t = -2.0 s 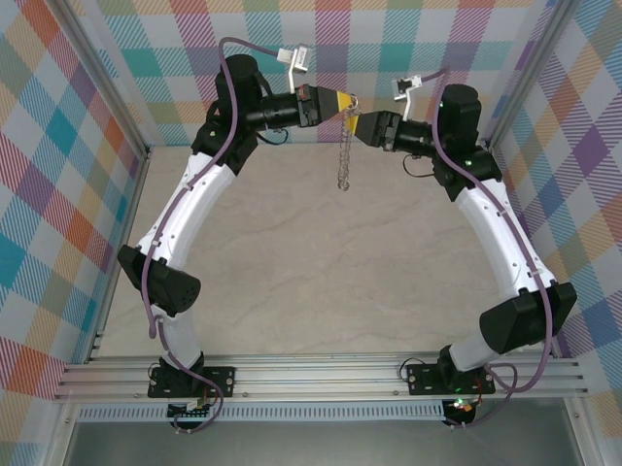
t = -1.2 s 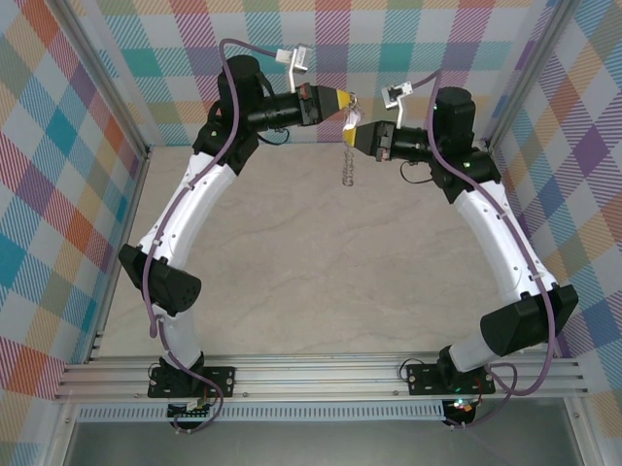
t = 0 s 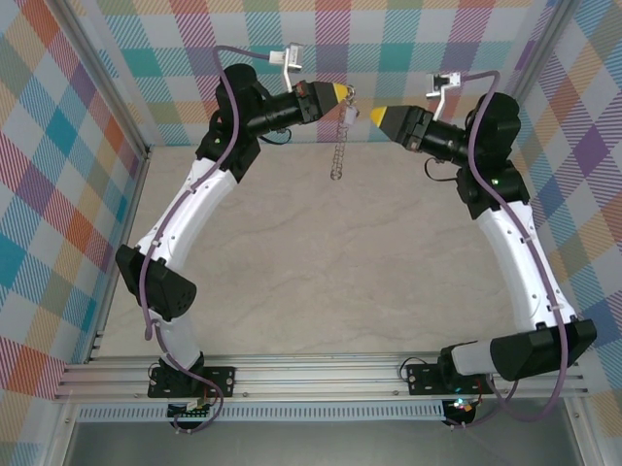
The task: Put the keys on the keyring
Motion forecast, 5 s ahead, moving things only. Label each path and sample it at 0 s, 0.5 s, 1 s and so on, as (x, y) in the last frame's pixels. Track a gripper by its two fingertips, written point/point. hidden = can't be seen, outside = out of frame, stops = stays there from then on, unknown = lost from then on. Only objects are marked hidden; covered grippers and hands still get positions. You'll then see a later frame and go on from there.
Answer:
keyring with coil wristband: (341, 133) (344, 127) (345, 127) (343, 127) (344, 130) (348, 135) (352, 141) (345, 147) (340, 148) stops
key with white tag: (350, 110) (350, 104) (349, 103) (349, 103) (348, 107) (348, 111) (349, 115) (347, 124) stops
robot's left gripper: (346, 91)/(346, 90) (344, 85)/(344, 85) (343, 84)/(343, 84) (343, 84)/(343, 84) (342, 85)/(343, 85) (340, 89)/(343, 86) (328, 86)/(334, 84) (337, 105)/(341, 104) (338, 105)/(342, 104) (333, 102)/(338, 100) (338, 106)/(343, 104)
robot's right gripper: (373, 113)/(378, 116) (365, 81)/(366, 87) (353, 79)/(354, 83) (354, 77)/(355, 82) (346, 81)/(347, 84) (346, 87)/(346, 87) (349, 101)/(349, 101) (346, 106)/(346, 106) stops

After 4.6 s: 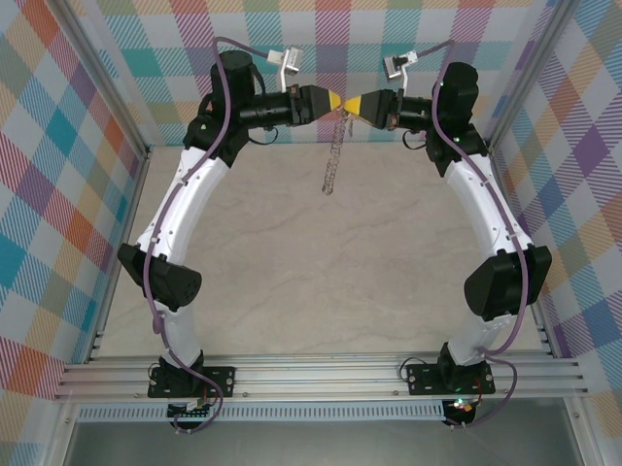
keyring with coil wristband: (335, 150) (340, 149) (342, 150) (343, 153) (351, 150) (353, 142) (349, 138) (352, 133) (351, 140) (334, 130) (341, 133)
key with white tag: (350, 123) (350, 123) (351, 124) (350, 125) (351, 123) (354, 118) (355, 115) (357, 111) (354, 119) (344, 117) (348, 115)
robot's left gripper: (333, 101)/(338, 100) (339, 105)/(343, 103) (346, 107)/(348, 106) (346, 108)/(346, 108) (348, 105)/(348, 105) (350, 97)/(350, 97) (352, 93)/(352, 93) (354, 91)/(355, 91) (355, 90)/(355, 90) stops
robot's right gripper: (346, 106)/(346, 106) (347, 105)/(347, 105) (346, 107)/(346, 107) (347, 107)/(347, 107) (354, 109)/(355, 114) (366, 117)/(370, 121) (355, 120)/(361, 123) (355, 117)/(358, 117) (353, 122)/(353, 122) (341, 120)/(341, 120) (369, 128)/(375, 131)

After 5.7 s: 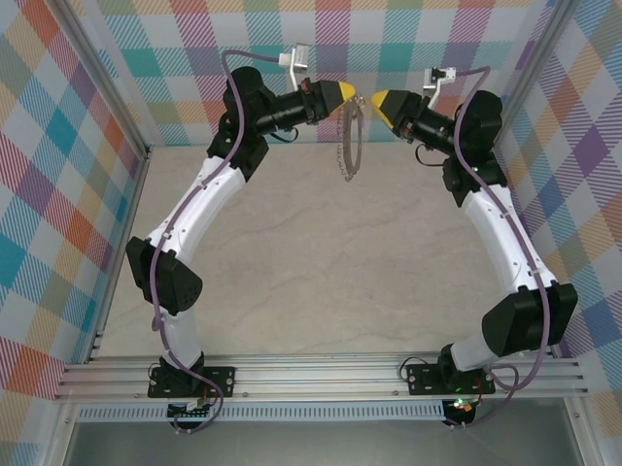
keyring with coil wristband: (350, 137) (355, 137) (355, 139) (349, 141) (347, 161) (341, 159) (342, 152) stops
key with white tag: (355, 112) (357, 110) (356, 113) (354, 116) (354, 140) (345, 134) (344, 129) (346, 125) stops
robot's left gripper: (354, 90)/(354, 90) (354, 87)/(354, 87) (354, 87)/(354, 87) (346, 93)/(352, 89) (303, 106)/(328, 95) (305, 111)/(320, 107) (321, 107)/(325, 105) (332, 95)/(335, 93) (340, 104)/(343, 102) (342, 107)/(345, 105) (345, 106)/(346, 105)
robot's right gripper: (374, 97)/(375, 103) (363, 87)/(363, 91) (360, 90)/(360, 92) (358, 101)/(358, 101) (353, 121)/(353, 121) (344, 116)/(344, 116) (346, 111)/(346, 111) (347, 107)/(347, 107) stops

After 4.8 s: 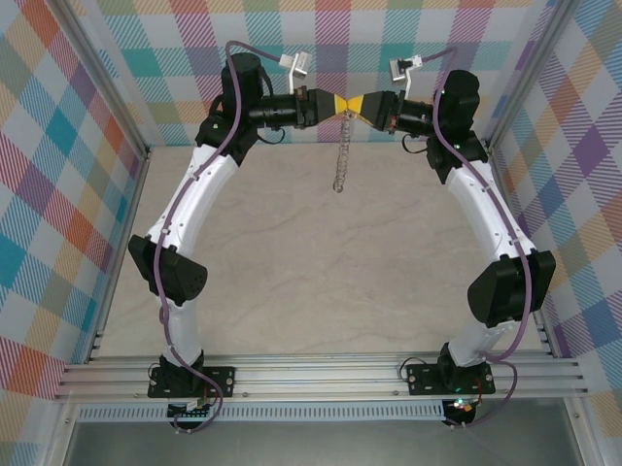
keyring with coil wristband: (343, 149) (345, 149) (353, 144) (353, 137) (351, 133) (349, 127) (351, 126) (329, 113) (339, 116) stops
key with white tag: (350, 124) (351, 123) (358, 119) (358, 113) (358, 108) (358, 102) (358, 100) (347, 96) (357, 95) (356, 91) (345, 95)
robot's left gripper: (344, 107)/(346, 106) (349, 105)/(349, 105) (354, 99)/(354, 99) (354, 88)/(354, 88) (354, 83)/(354, 83) (355, 84)/(355, 84) (354, 81)/(354, 81) (352, 74)/(352, 74) (355, 74)/(355, 74) stops
robot's right gripper: (349, 104)/(349, 104) (351, 104)/(351, 104) (371, 100)/(372, 104) (371, 112)/(375, 118) (357, 122)/(368, 125) (355, 109)/(361, 109) (355, 114)/(355, 114) (341, 109)/(341, 109) (351, 123)/(360, 123) (381, 94)/(382, 95) (348, 91)/(348, 92)

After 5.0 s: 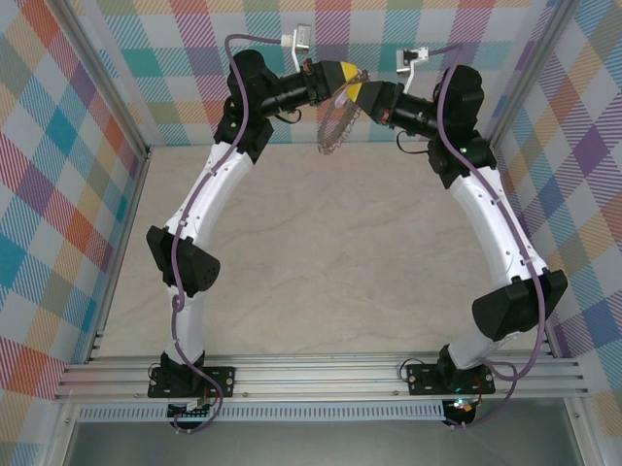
keyring with coil wristband: (343, 114) (344, 113) (344, 113) (343, 114) (342, 115) (345, 117) (346, 124) (345, 139) stops
key with white tag: (345, 95) (356, 90) (352, 89) (354, 89) (352, 91) (353, 92) (354, 99) (356, 113) stops
robot's left gripper: (356, 70)/(356, 70) (356, 70)/(356, 70) (356, 69)/(356, 69) (355, 68)/(355, 68) (355, 68)/(355, 68) (355, 66)/(355, 66) (344, 77)/(351, 72) (336, 92)/(340, 91) (337, 88)/(340, 88) (338, 86)/(341, 86) (344, 94)/(347, 93)
robot's right gripper: (348, 91)/(349, 91) (382, 104)/(383, 105) (379, 75)/(380, 80) (365, 66)/(365, 71) (361, 67)/(361, 72) (358, 68)/(358, 68) (363, 72)/(363, 72) (357, 94)/(357, 95) (353, 100)/(353, 100) stops

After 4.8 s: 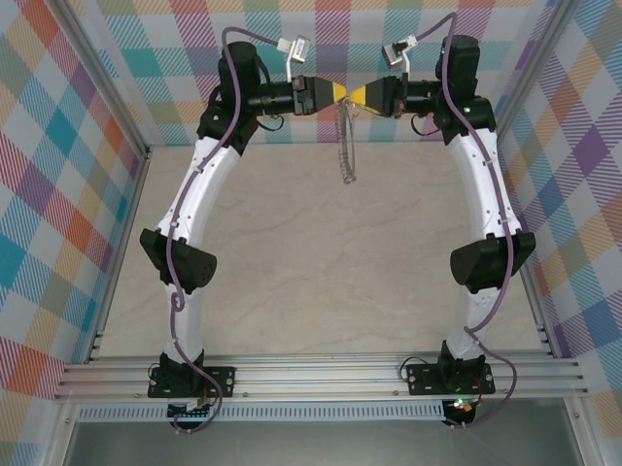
keyring with coil wristband: (346, 139) (343, 141) (342, 142) (345, 144) (348, 141) (352, 130) (354, 131) (352, 128) (349, 129) (340, 125) (327, 116)
key with white tag: (354, 116) (353, 116) (354, 117) (354, 118) (355, 115) (358, 106) (359, 104) (358, 102) (357, 102) (351, 99) (342, 93)
robot's left gripper: (342, 92)/(345, 91) (346, 95)/(348, 95) (346, 97)/(348, 97) (349, 104)/(350, 103) (351, 99)/(351, 99) (352, 88)/(352, 88) (354, 84)/(354, 84) (355, 84)/(355, 84) (355, 84)/(355, 84) (351, 84)/(351, 84) (344, 70)/(344, 70)
robot's right gripper: (351, 99)/(351, 99) (350, 98)/(350, 98) (349, 99)/(349, 99) (348, 102)/(348, 102) (353, 95)/(354, 99) (371, 103)/(375, 108) (367, 100)/(370, 104) (362, 95)/(364, 97) (359, 100)/(359, 100) (350, 99)/(350, 99) (332, 92)/(340, 96)

